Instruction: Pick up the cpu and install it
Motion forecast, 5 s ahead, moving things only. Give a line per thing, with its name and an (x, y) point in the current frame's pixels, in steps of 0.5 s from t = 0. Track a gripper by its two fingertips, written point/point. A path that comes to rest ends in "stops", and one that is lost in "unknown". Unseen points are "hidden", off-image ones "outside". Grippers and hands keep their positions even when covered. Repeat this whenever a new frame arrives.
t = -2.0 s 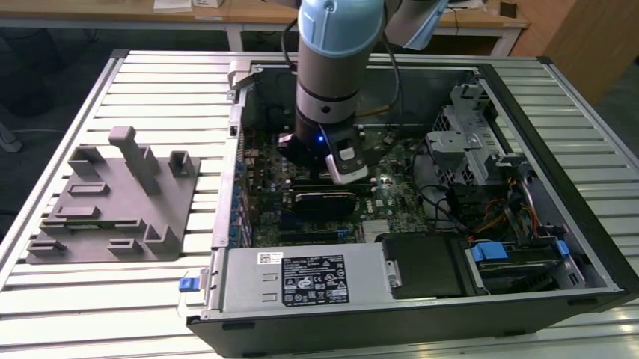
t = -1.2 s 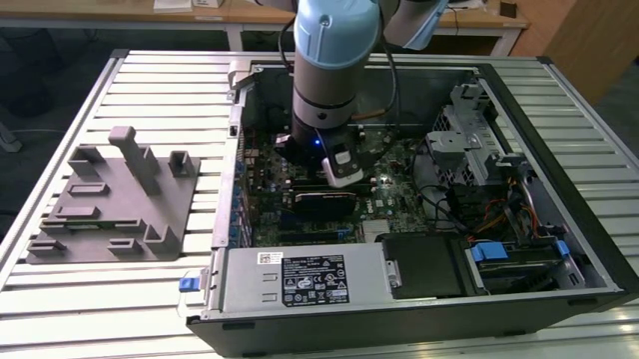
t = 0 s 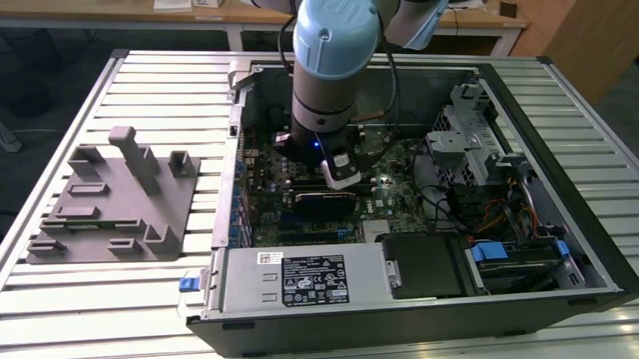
gripper: (310, 170)/(310, 169) (310, 166)/(310, 166) (311, 158)/(310, 157) (311, 150)/(311, 150) (315, 151)/(315, 151) (322, 152)/(322, 152) (326, 153)/(325, 153) (327, 155)/(327, 155) (327, 160)/(327, 159) (326, 165)/(326, 165) (320, 169)/(319, 169)

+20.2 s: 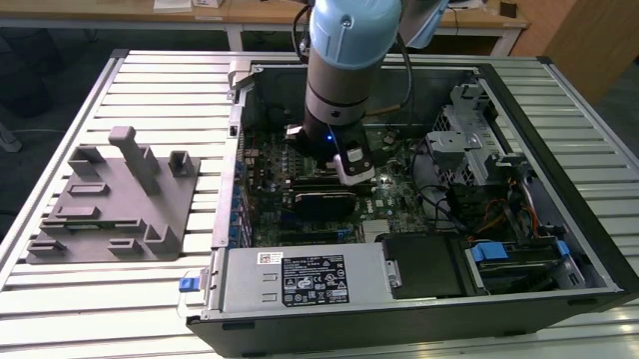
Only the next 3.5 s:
gripper: (321, 164)/(321, 164) (327, 164)/(327, 163) (328, 161)/(327, 161) (330, 159)/(329, 158) (335, 158)/(334, 158) stops

